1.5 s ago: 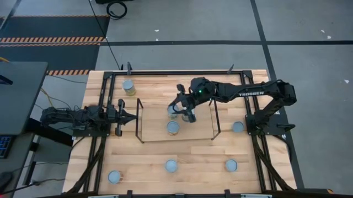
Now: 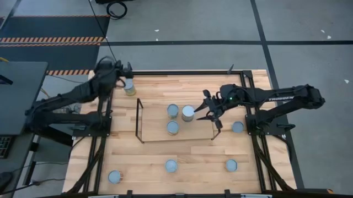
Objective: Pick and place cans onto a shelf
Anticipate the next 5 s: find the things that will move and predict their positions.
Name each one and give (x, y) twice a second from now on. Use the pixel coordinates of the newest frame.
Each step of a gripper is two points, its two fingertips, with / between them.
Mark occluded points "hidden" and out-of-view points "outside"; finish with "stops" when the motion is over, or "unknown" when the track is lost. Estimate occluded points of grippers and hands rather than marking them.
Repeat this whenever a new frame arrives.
yellow-green labeled can: (129, 88) (129, 88) (129, 88) (129, 88) (129, 88) (128, 88) (128, 89) (130, 87) (140, 80) (174, 101) (190, 128)
robot's left gripper: (121, 61)/(121, 61) (121, 71)/(131, 71) (120, 77)/(134, 76) (120, 79)/(133, 79) (120, 80)/(133, 80) (121, 80)/(134, 80) (124, 86)/(136, 86) (126, 86)/(135, 87) (134, 70)/(143, 74) (173, 94)/(179, 104) (190, 121)/(193, 133)
robot's right gripper: (197, 120)/(194, 112) (199, 123)/(196, 116) (198, 120)/(195, 112) (197, 120)/(195, 112) (197, 120)/(195, 112) (196, 118)/(194, 110) (196, 118)/(194, 110) (196, 117)/(194, 110) (197, 112)/(196, 104) (210, 109)/(210, 101) (218, 104)/(219, 96)

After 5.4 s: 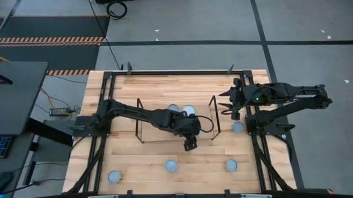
robot's left gripper: (192, 128)/(196, 139) (192, 127)/(195, 139) (193, 127)/(195, 139) (192, 125)/(194, 137) (190, 125)/(194, 136) (190, 124)/(193, 135) (190, 123)/(194, 136) (191, 120)/(195, 133) (190, 117)/(194, 130) (191, 125)/(192, 130) (190, 130)/(190, 130)

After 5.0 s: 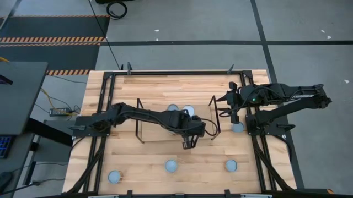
robot's left gripper: (190, 130)/(190, 130) (189, 128)/(189, 128) (190, 129)/(190, 129) (190, 126)/(191, 127) (181, 118)/(181, 118) (164, 112)/(164, 112) (173, 125)/(173, 125) (171, 130)/(171, 131) (171, 131)/(172, 132) (169, 134)/(169, 135) (160, 114)/(160, 115)
robot's right gripper: (216, 109)/(216, 101) (216, 109)/(216, 101) (216, 109)/(216, 101) (216, 109)/(216, 101) (231, 104)/(232, 96) (239, 136)/(238, 127) (236, 165)/(234, 155) (234, 173)/(232, 158) (234, 175)/(232, 160) (231, 178)/(228, 166) (208, 139)/(205, 127)

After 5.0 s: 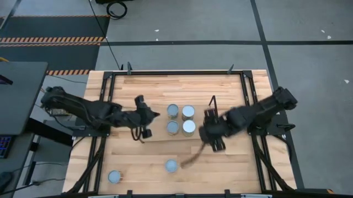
robot's left gripper: (160, 114)/(160, 115) (151, 96)/(151, 97) stops
robot's right gripper: (208, 139)/(205, 127) (204, 115)/(202, 104) (202, 116)/(201, 106) (203, 116)/(203, 107) (201, 118)/(200, 106) (201, 109)/(201, 96) (223, 106)/(226, 93) (233, 119)/(237, 107) (236, 126)/(240, 114) (234, 126)/(237, 114) (233, 124)/(237, 113)

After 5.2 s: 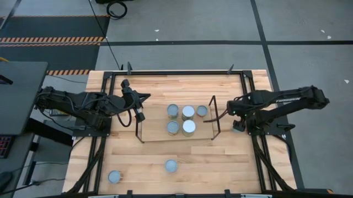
short blue-gray can: (238, 127) (238, 127) (238, 127) (238, 127) (238, 127) (238, 127) (238, 127) (238, 127) (236, 125) (235, 122) (232, 114)
robot's right gripper: (236, 125)/(239, 114) (235, 123)/(240, 112) (231, 126)/(234, 115) (231, 124)/(235, 112) (229, 120)/(235, 112) (227, 108)/(239, 108) (227, 116)/(239, 121) (230, 122)/(238, 125) (228, 120)/(233, 122) (231, 119)/(232, 119) (230, 111)/(230, 111)

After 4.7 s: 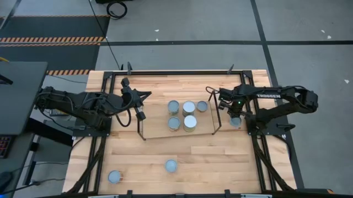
short blue-gray can: (235, 122) (231, 109) (228, 98) (225, 90) (223, 90) (222, 91) (221, 90) (224, 86) hidden hidden hidden
robot's left gripper: (151, 92)/(152, 93) (151, 92)/(152, 93) (151, 93)/(151, 93) (150, 92)/(151, 93) (148, 90)/(148, 91) (147, 93)/(147, 94) (147, 93)/(147, 93) (146, 93)/(147, 94) (145, 94)/(145, 95) (136, 103)/(136, 103) (132, 114)/(132, 115)
robot's right gripper: (231, 117)/(231, 117) (230, 106)/(230, 106) (231, 98)/(231, 98) (222, 87)/(222, 87) (216, 79)/(221, 81) (216, 84)/(226, 85) (214, 89)/(225, 89) (217, 87)/(226, 87) (212, 82)/(223, 81) (203, 124)/(205, 112) (206, 133)/(203, 122)

